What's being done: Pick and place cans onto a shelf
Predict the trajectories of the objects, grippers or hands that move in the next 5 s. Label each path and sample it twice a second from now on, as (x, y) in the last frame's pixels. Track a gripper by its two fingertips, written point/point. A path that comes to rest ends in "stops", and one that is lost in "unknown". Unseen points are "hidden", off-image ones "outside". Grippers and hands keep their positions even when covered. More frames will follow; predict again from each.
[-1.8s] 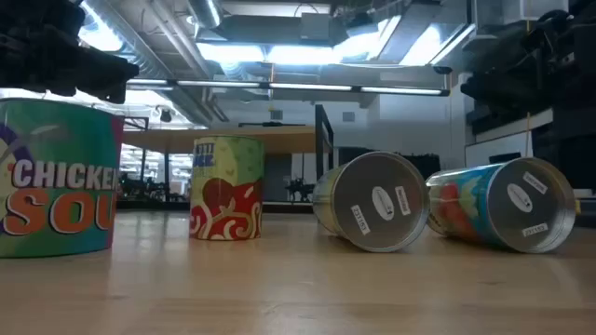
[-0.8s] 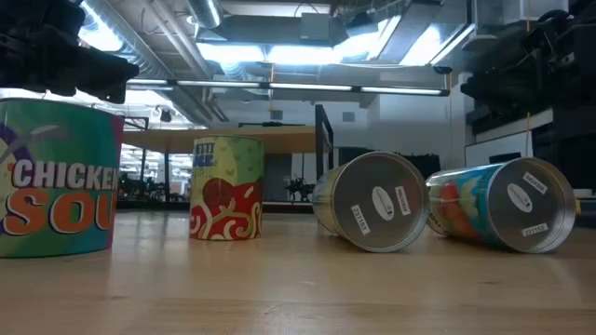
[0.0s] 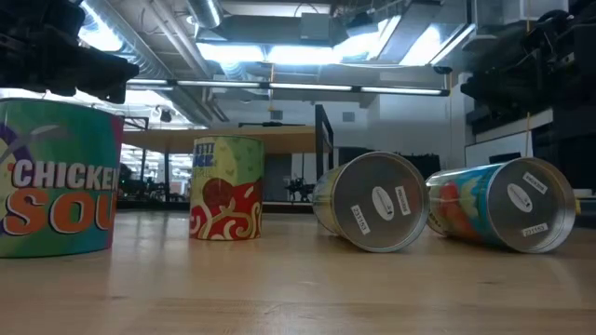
robot's right gripper: (467, 84)/(461, 90) (467, 84)/(461, 90) (469, 79)/(463, 88) (470, 73)/(458, 96) (468, 36)/(458, 59) (439, 56)/(443, 72) (428, 100)/(440, 106) (428, 146)/(438, 148) (423, 171)/(432, 170) (424, 189)/(432, 184) (420, 191)/(427, 187)

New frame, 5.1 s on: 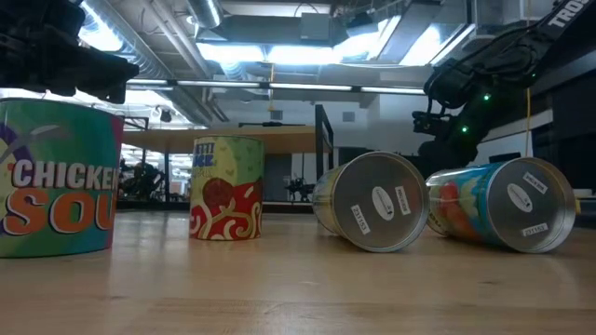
white can with carrot pictures: hidden hidden hidden hidden (414, 182) (410, 145) (400, 105) (394, 84) (399, 79) (394, 61) (388, 38)
robot's left gripper: (134, 69)/(125, 64) (134, 69)/(125, 64) (134, 69)/(125, 64) (134, 69)/(125, 64) (134, 69)/(125, 64) (136, 25)/(127, 19) outside outside outside (379, 2)/outside (377, 3)/outside
robot's right gripper: (420, 190)/(427, 187) (426, 198)/(434, 194) (423, 198)/(426, 197) (423, 195)/(424, 195) (426, 173)/(427, 173) (410, 124)/(410, 125) (404, 71)/(404, 72) (407, 51)/(406, 52) (415, 45)/(414, 46) (411, 34)/(409, 36) outside/(403, 0)

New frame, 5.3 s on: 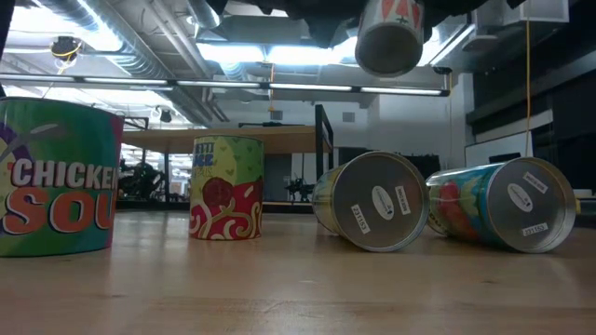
white can with carrot pictures: (390, 33) (389, 35) (396, 19) (398, 8) (396, 6) (394, 4) (396, 8) (395, 22) (394, 25) (372, 23) (295, 9)
robot's left gripper: outside (374, 4)/outside outside outside outside outside outside outside outside outside outside

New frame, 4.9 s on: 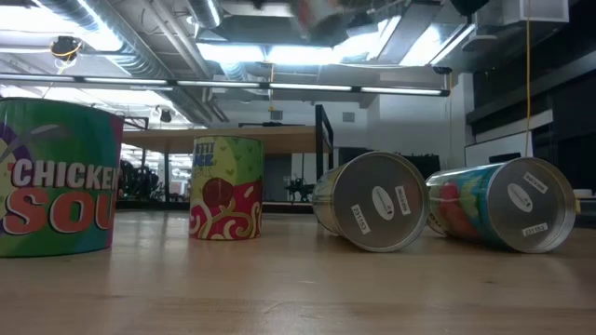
white can with carrot pictures: (317, 5) (210, 29) (183, 59) (183, 101) (178, 121) (178, 123) (178, 124) (179, 128) stops
robot's left gripper: outside (211, 17)/(212, 17) (191, 51)/(192, 52) (193, 98)/(194, 98) (190, 114)/(191, 114) (190, 114)/(191, 114) (189, 114)/(191, 114) (188, 114)/(192, 115) (189, 113)/(193, 114) (219, 103)/(222, 103) (242, 85)/(244, 84)

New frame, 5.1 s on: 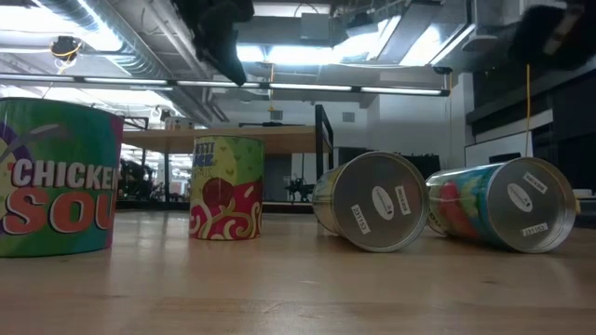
green and white can of oranges: hidden hidden hidden hidden hidden hidden hidden (518, 36) (412, 19) (305, 2) (292, 78)
robot's left gripper: (243, 83)/(245, 81) (245, 78)/(246, 76) (245, 78)/(246, 76) (245, 78)/(246, 77) (245, 78)/(246, 77) (245, 78)/(246, 77) (245, 78)/(246, 75) (248, 59)/(245, 54) (246, 51)/(242, 45) stops
robot's right gripper: outside outside outside outside outside outside outside (452, 17)/(452, 21) outside (317, 4)/(317, 5) (304, 78)/(305, 79)

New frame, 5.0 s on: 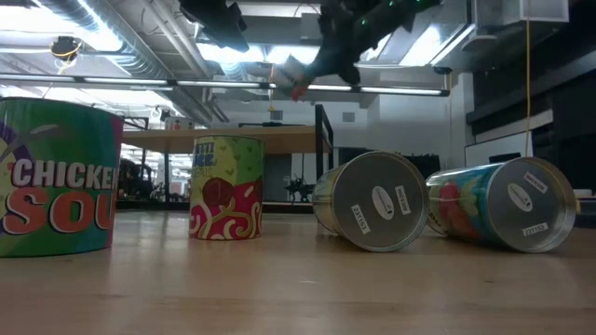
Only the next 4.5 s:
green and white can of oranges: (292, 78) (292, 105) (297, 111) stops
robot's right gripper: (304, 78)/(305, 79) (307, 103)/(307, 104) (310, 108)/(310, 108) (309, 107)/(310, 108) (306, 104)/(307, 105) (309, 108)/(309, 109) (310, 109)/(311, 110) (311, 110)/(312, 111) (308, 107)/(309, 108) (307, 105)/(308, 107)

